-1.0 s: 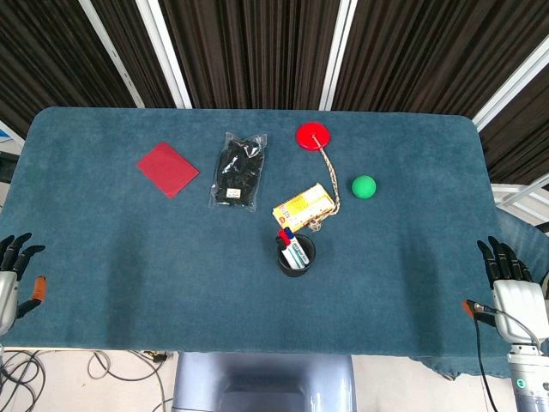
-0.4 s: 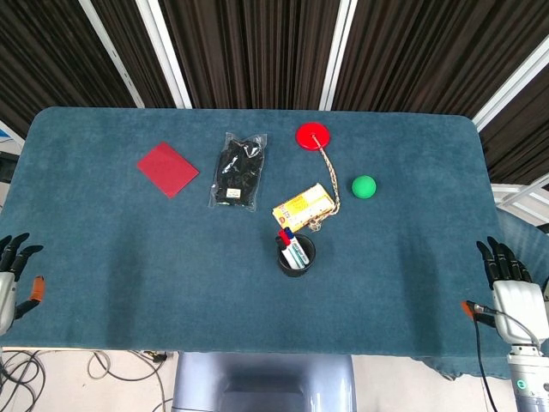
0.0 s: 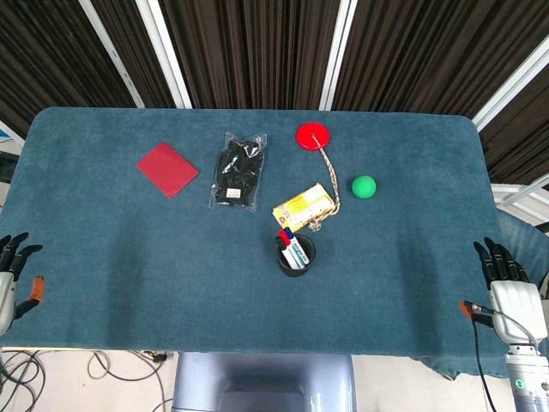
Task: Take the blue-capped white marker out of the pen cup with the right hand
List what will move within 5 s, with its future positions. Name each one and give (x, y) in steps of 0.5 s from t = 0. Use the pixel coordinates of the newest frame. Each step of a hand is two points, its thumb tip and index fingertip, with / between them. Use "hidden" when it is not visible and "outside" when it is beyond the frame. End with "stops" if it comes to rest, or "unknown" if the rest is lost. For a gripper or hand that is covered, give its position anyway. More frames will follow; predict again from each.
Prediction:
blue-capped white marker: (297, 246) (297, 246) (297, 246) (297, 246) (297, 246) (297, 246) (297, 246) (297, 247) (300, 244) (320, 225) (341, 224)
left hand: (39, 277)/(42, 246) (40, 277)/(43, 246) (39, 277)/(42, 246) (38, 276)/(40, 246) (37, 276)/(39, 245) (34, 276)/(35, 245) (33, 276)/(33, 245) (30, 275)/(29, 245) stops
right hand: (460, 303)/(474, 243) (433, 296)/(444, 232) (367, 275)/(373, 215) (329, 251)/(330, 215) (306, 239)/(304, 219) (293, 240)/(292, 227) (291, 240)/(288, 230) (290, 241)/(290, 231) (296, 239)/(295, 230) (322, 221)/(321, 207) (345, 220)/(346, 206)

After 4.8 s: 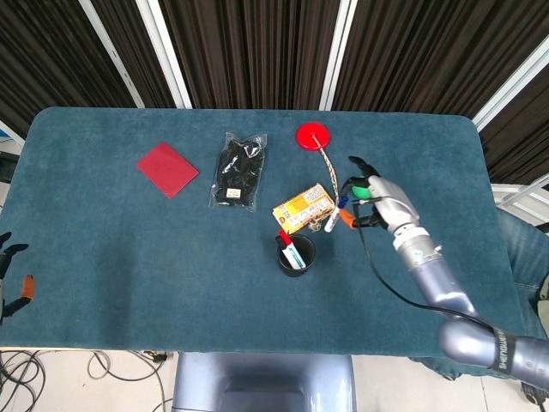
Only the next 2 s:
blue-capped white marker: (336, 215) (349, 238) (339, 244) (321, 238) (337, 233)
right hand: (340, 211)/(341, 197) (353, 233)/(353, 220) (342, 249)/(340, 223) (333, 263)/(330, 212) (354, 245)/(361, 185)

